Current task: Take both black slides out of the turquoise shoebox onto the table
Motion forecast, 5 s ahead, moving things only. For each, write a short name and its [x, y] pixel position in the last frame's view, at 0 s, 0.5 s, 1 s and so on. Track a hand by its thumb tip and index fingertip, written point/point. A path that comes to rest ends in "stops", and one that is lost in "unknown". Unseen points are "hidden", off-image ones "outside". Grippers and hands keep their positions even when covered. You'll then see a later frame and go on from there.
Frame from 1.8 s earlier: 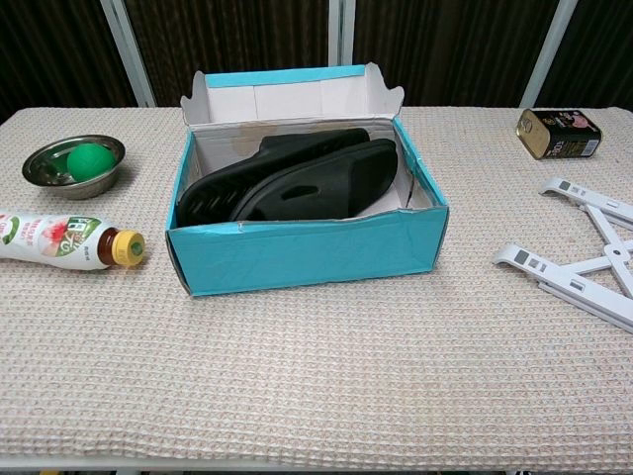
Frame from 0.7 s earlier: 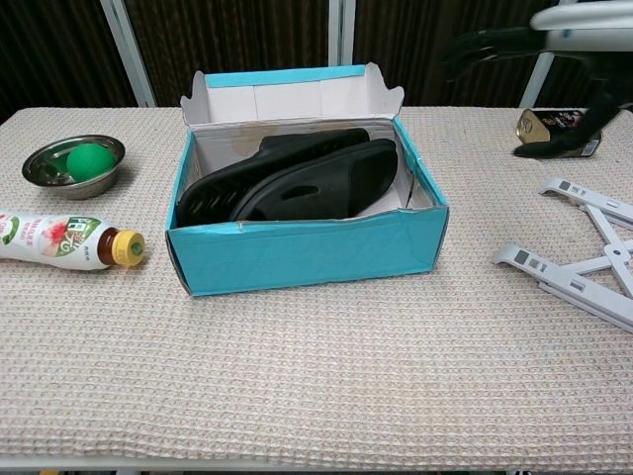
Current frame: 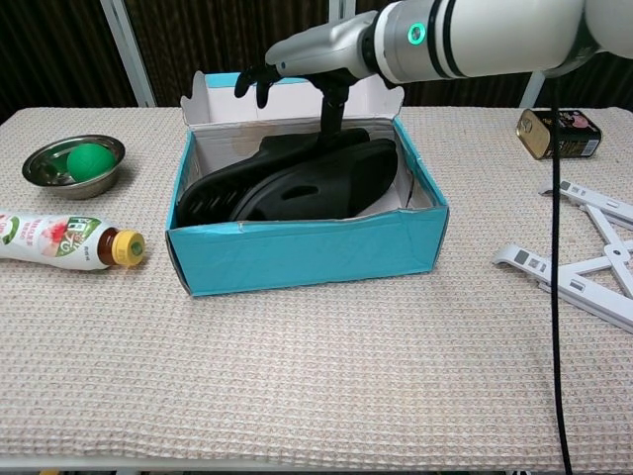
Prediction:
turquoise shoebox: [305, 196] [296, 197] [290, 198] [288, 199] [294, 201] [253, 174] [320, 207] [298, 208] stops
black slide sandal: [269, 174] [261, 175] [258, 177] [260, 178] [268, 181] [245, 113] [303, 158] [295, 78] [488, 92] [535, 124] [514, 151]
black slide sandal: [316, 191] [304, 190] [301, 192] [306, 198] [313, 202] [277, 169] [324, 202] [300, 202] stops
right robot hand: [322, 150]/[261, 106] [298, 160]/[251, 136] [290, 165]/[249, 150] [287, 165]/[251, 151] [293, 169]/[259, 158] [271, 105]/[247, 91] [322, 146]/[295, 135] [326, 67]/[300, 42] [521, 84]/[494, 56] [596, 86]/[592, 39] outside

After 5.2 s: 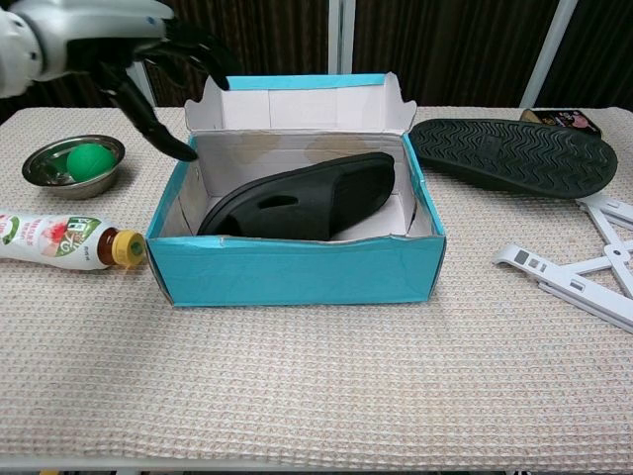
turquoise shoebox: [298, 208] [298, 208] [298, 208] [294, 210] [291, 210] [290, 210] [290, 209] [292, 206] [312, 202] [320, 203] [320, 203]
black slide sandal: [299, 200] [299, 200] [299, 200] [295, 204] [292, 203] [286, 202] [284, 202] [283, 195] [277, 130] [179, 88] [83, 149]
left robot hand: [194, 156]/[226, 87] [282, 198]/[321, 137] [257, 219]/[331, 166] [238, 233]/[334, 185] [229, 236]/[334, 188] [222, 237]/[327, 192] [223, 232]/[325, 194] [228, 217]/[327, 178] [214, 142]/[293, 84] [107, 94]/[161, 30] [17, 149]/[69, 80]

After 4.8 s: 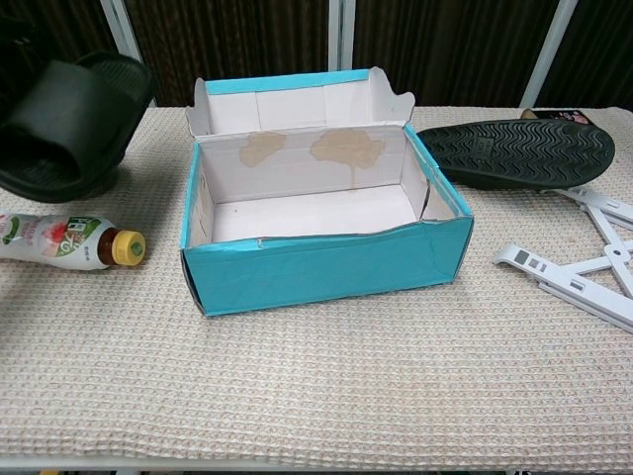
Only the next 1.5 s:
black slide sandal: [71, 128] [101, 181] [145, 199] [145, 199]
left robot hand: [0, 124]/[47, 57] [42, 187]/[101, 114] outside outside

